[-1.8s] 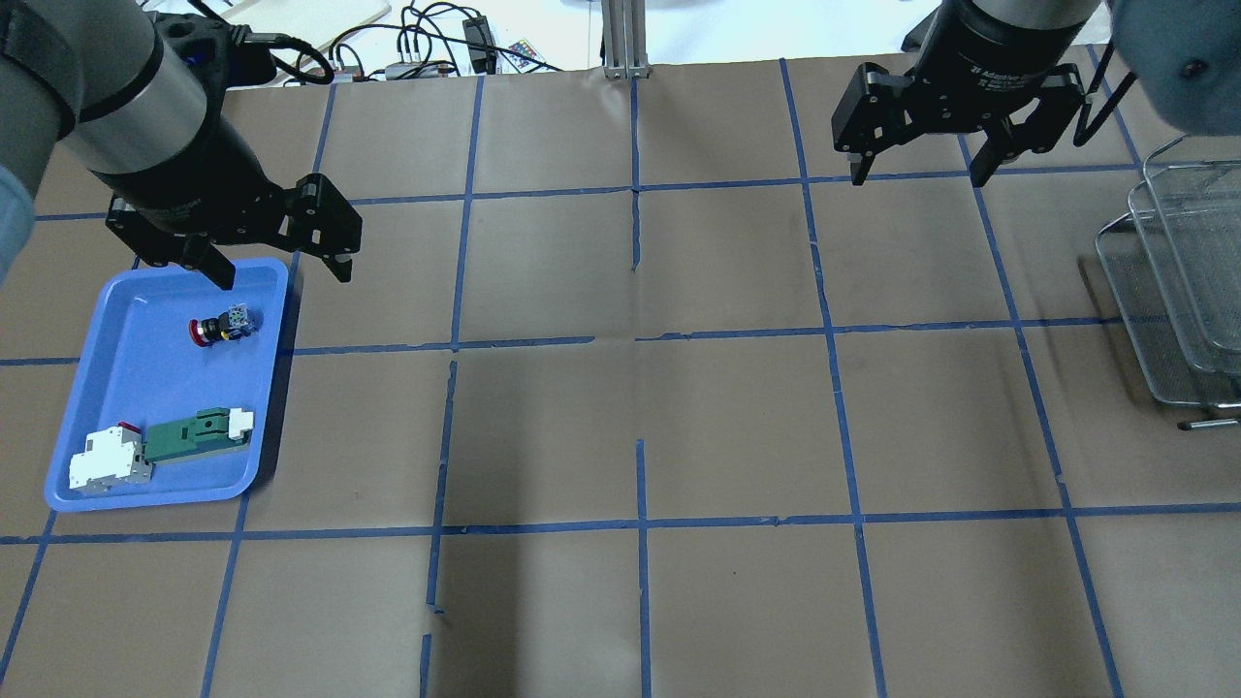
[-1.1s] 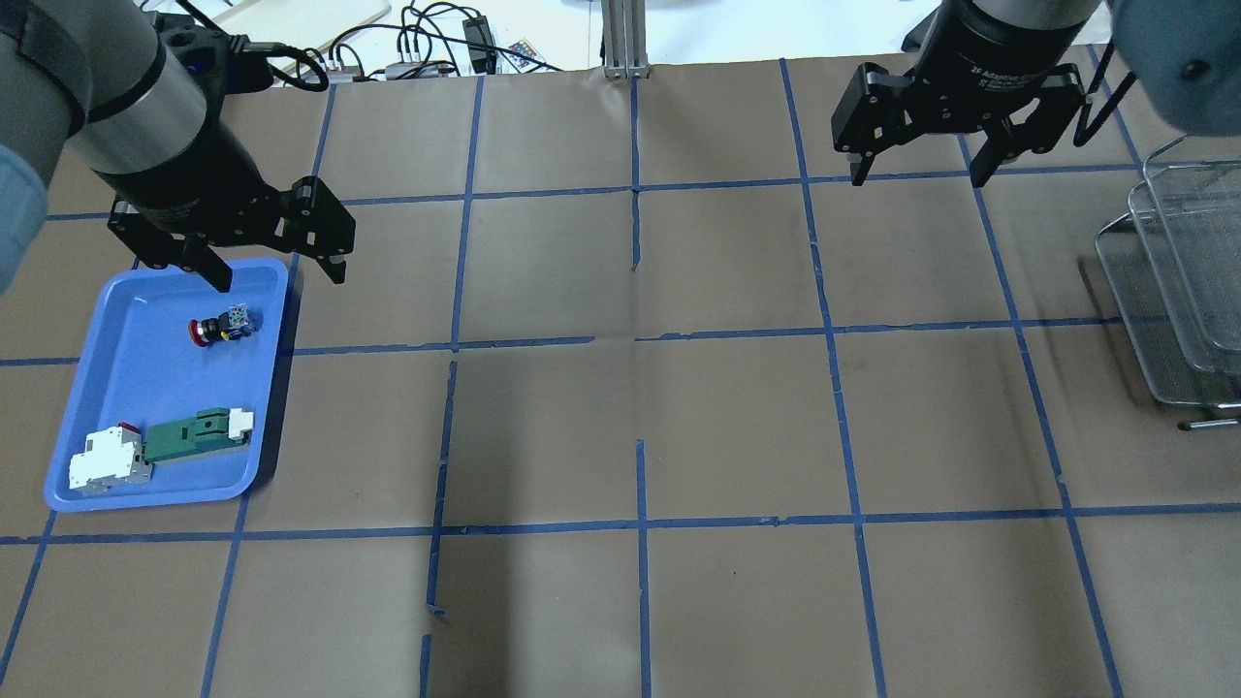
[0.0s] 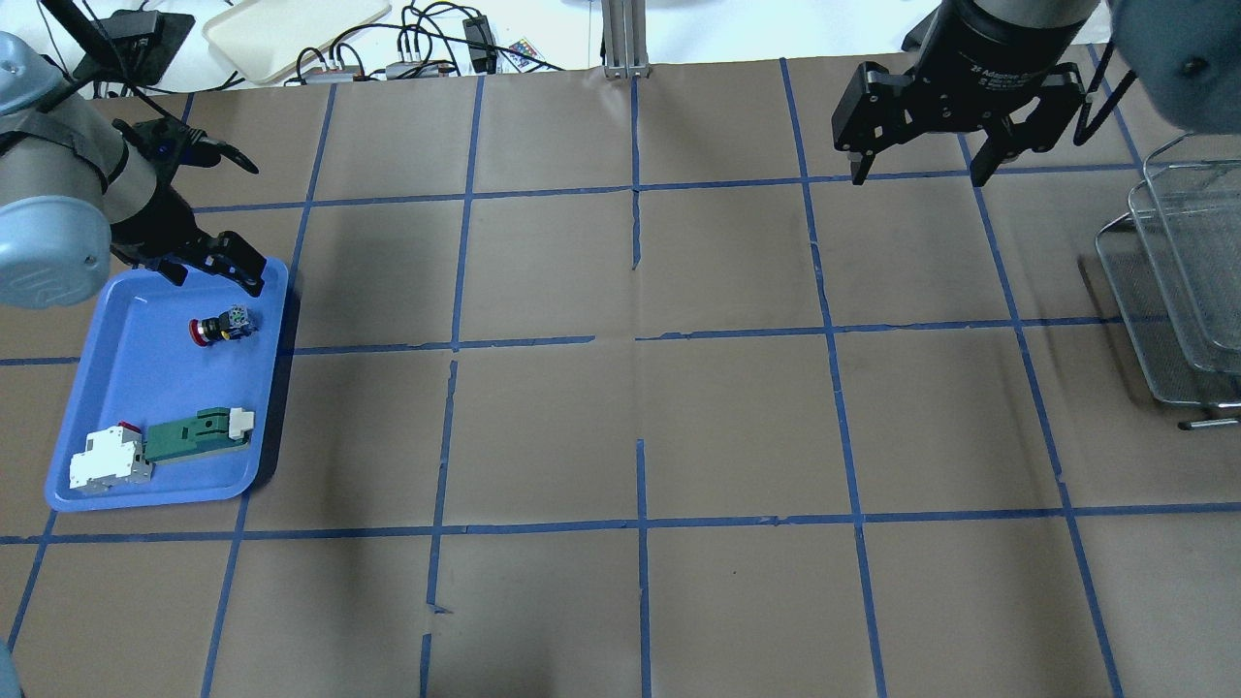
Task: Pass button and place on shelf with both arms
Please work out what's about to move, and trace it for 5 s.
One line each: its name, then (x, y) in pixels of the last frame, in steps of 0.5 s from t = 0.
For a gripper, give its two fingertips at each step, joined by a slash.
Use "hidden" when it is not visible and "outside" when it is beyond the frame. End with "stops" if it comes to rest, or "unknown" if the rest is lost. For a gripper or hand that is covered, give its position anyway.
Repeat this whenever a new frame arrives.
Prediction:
red push button: (221, 326) (221, 326) (221, 326) (221, 326) (234, 319) (261, 303) (289, 288) (411, 271) (514, 266) (596, 266) (677, 266)
robot's left gripper: (184, 279)/(255, 289) (159, 278)/(200, 319) (196, 287)/(191, 346) (216, 296)/(198, 353) (213, 318)/(204, 358) (201, 311)/(195, 337) (268, 291)/(261, 319) (398, 274)/(390, 305) (556, 258)/(550, 296) (639, 269)/(637, 313) (660, 277)/(658, 321)
robot's right gripper: (861, 177)/(971, 178) (861, 177)/(971, 178) (861, 177)/(971, 178) (861, 177)/(971, 179) (861, 177)/(972, 178) (861, 177)/(972, 178) (863, 182)/(974, 183) (836, 190)/(941, 194) (814, 190)/(911, 190) (832, 194)/(918, 161) (846, 212)/(904, 144)

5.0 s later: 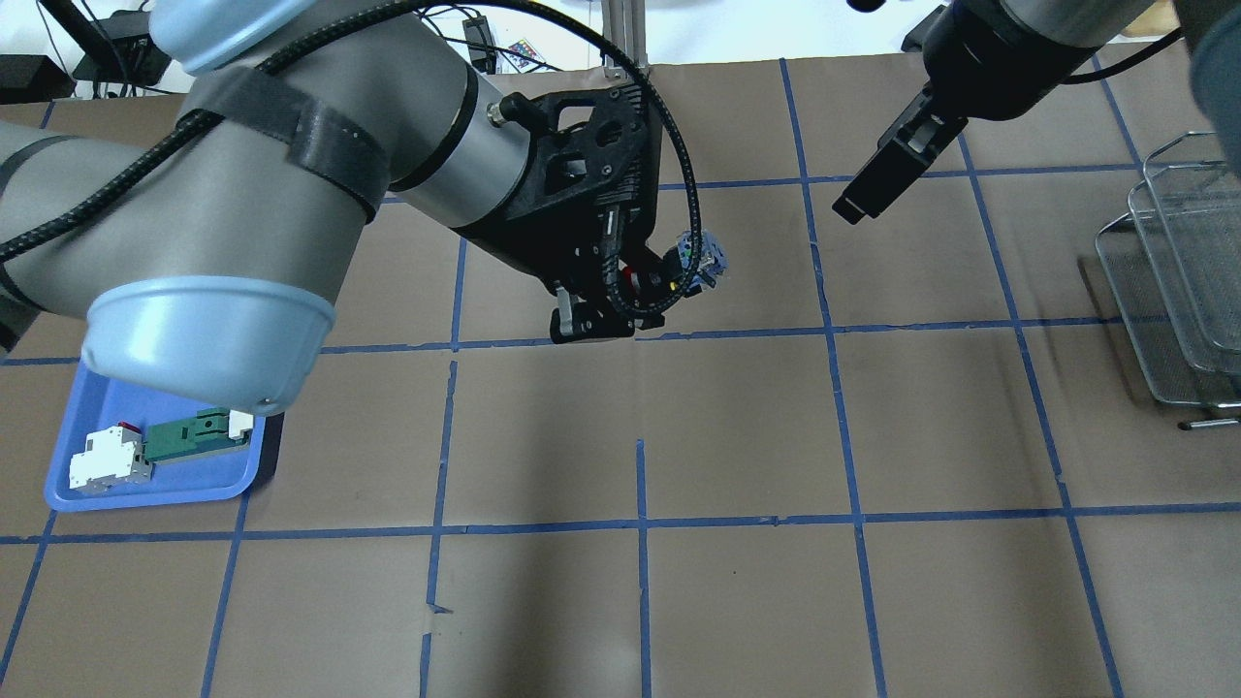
red push button: (679, 266) (682, 262) (684, 258) (686, 254) (690, 255) (694, 255) (697, 258) (697, 262) (696, 265) (696, 266) (766, 254)
robot's left gripper: (660, 277)/(658, 321) (665, 271)/(662, 317) (665, 264)/(662, 310) (671, 262)/(669, 309) (679, 262)/(677, 309) (682, 262)/(679, 311) (685, 268)/(683, 317) (685, 272)/(682, 321) (682, 274)/(679, 324) (664, 247)/(660, 342) (613, 223)/(616, 336)
robot's right gripper: (846, 213)/(903, 145) (825, 279)/(837, 185) (789, 299)/(774, 192) (769, 319)/(746, 213) (745, 309)/(731, 204) (728, 302)/(719, 196) (726, 305)/(717, 207) (719, 299)/(713, 231) (716, 292)/(712, 243) (718, 292)/(714, 243) (739, 290)/(734, 242)

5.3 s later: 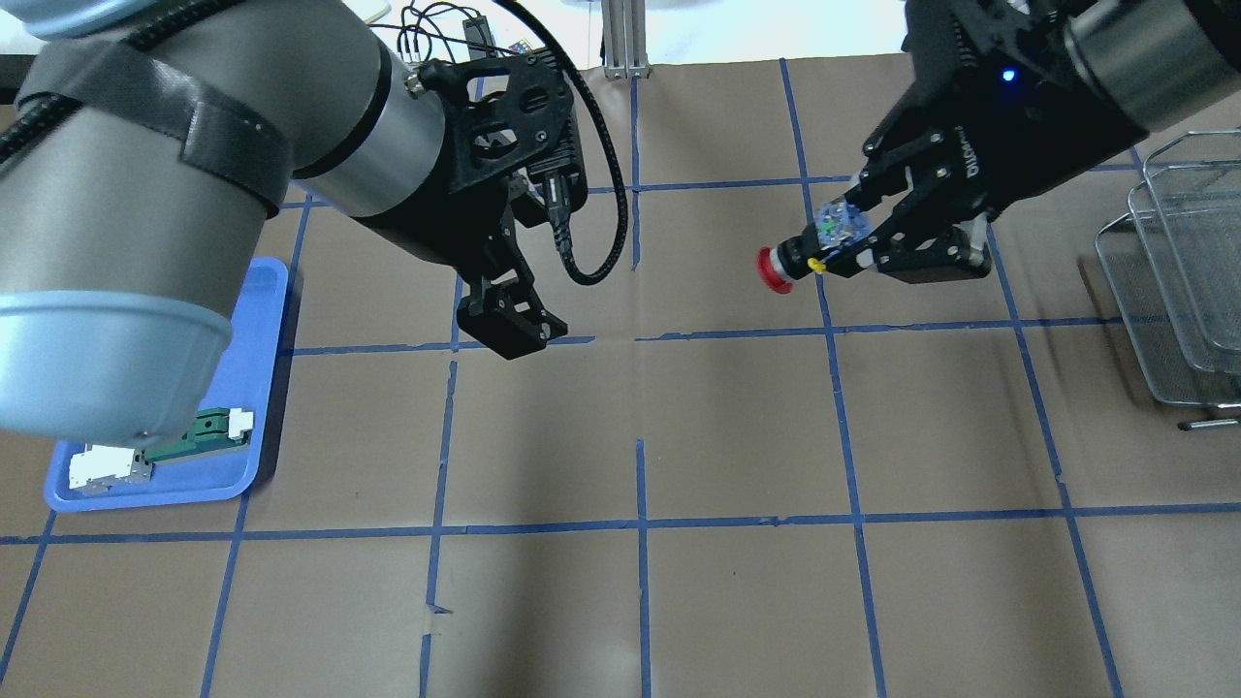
red push button: (814, 246) (1035, 200) (1206, 202) hidden hidden hidden hidden hidden hidden hidden hidden
robot's left gripper: (540, 226)/(557, 329) (393, 224)/(443, 303) (304, 226)/(368, 300) (256, 245)/(352, 285) (238, 270)/(347, 280) (264, 251)/(366, 247) (294, 211)/(391, 196) (270, 199)/(372, 187) (274, 200)/(377, 189) stops
robot's right gripper: (826, 271)/(822, 226) (1049, 207)/(1047, 168) outside outside outside outside outside outside (1122, 186)/(1146, 100) (949, 188)/(995, 100) (913, 151)/(995, 87)

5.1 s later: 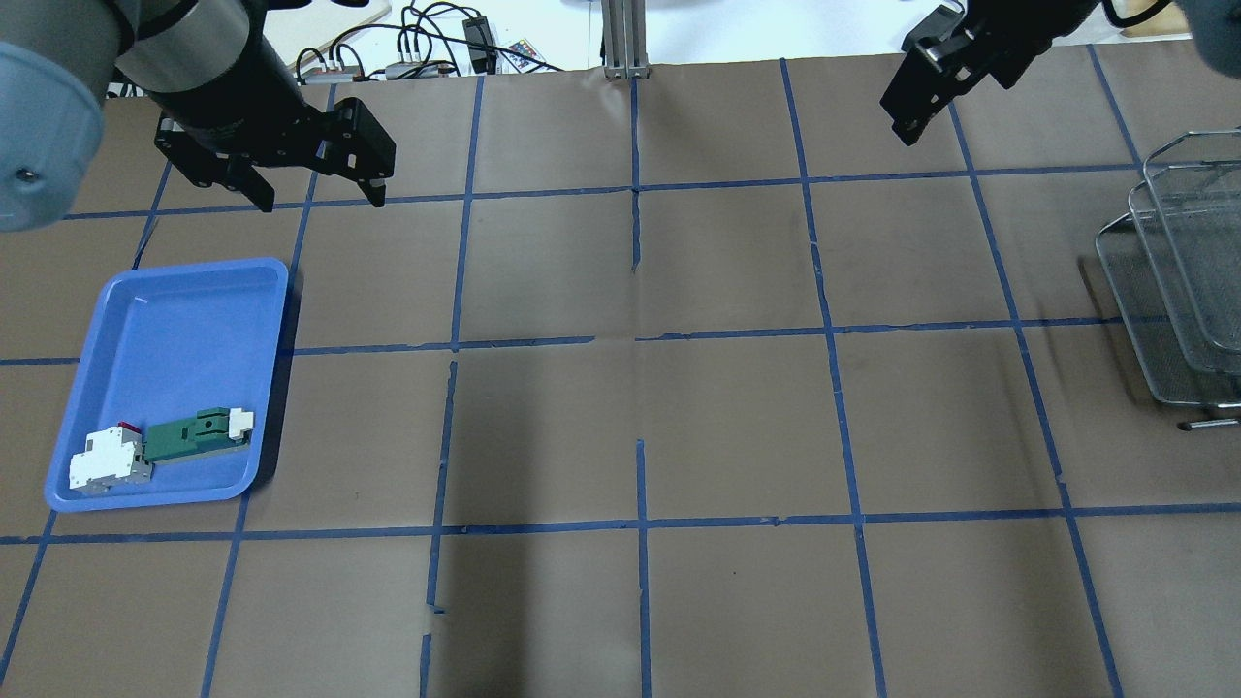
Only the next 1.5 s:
robot's right gripper: (907, 135)/(997, 82) (884, 133)/(990, 115) (883, 174)/(989, 164) (899, 178)/(1007, 167)

